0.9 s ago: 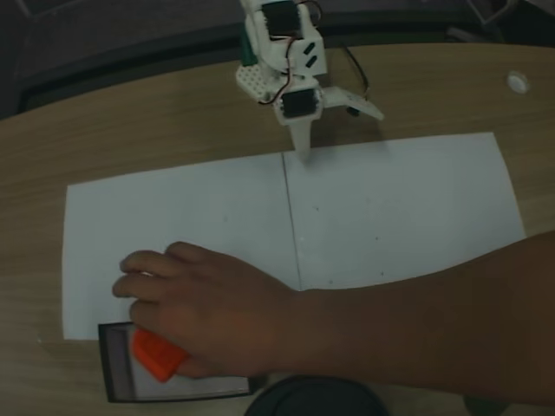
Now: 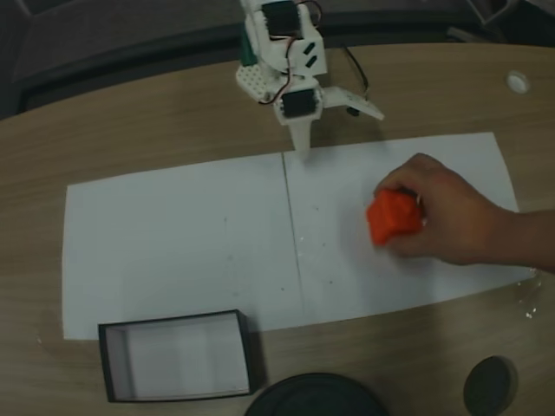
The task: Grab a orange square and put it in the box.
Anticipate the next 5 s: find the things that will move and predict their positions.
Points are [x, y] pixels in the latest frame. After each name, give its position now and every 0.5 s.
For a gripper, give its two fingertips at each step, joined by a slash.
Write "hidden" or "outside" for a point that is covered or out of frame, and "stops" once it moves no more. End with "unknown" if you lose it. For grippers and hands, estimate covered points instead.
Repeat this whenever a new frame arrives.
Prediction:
orange cube: [395, 217] [390, 222] [385, 227] [382, 231] [382, 231] [382, 231] [319, 275] [200, 309] [188, 346] [190, 355] [191, 364]
gripper: [303, 157]/[303, 157] [303, 157]/[303, 157] [310, 169]/[312, 173] [383, 136]/[421, 148] [379, 200]/[412, 247] [366, 219]/[383, 247] [305, 261]/[313, 294] [193, 295]/[190, 329] [182, 331]/[177, 365] [184, 330]/[173, 381] [187, 303]/[182, 318]

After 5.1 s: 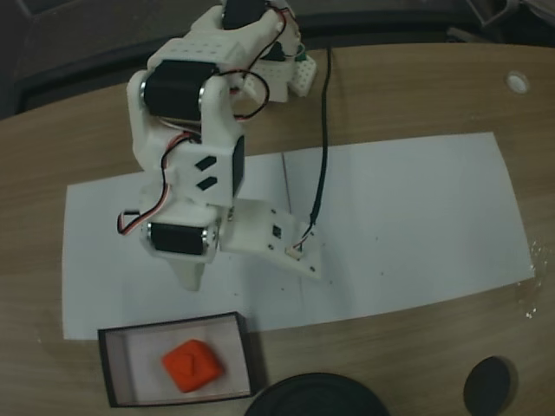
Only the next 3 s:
gripper: [200, 281]/[198, 288] [304, 131]/[304, 131] [301, 101]/[301, 101] [297, 102]/[297, 102] [300, 162]/[300, 162] [296, 159]/[296, 159] [297, 159]/[297, 159]

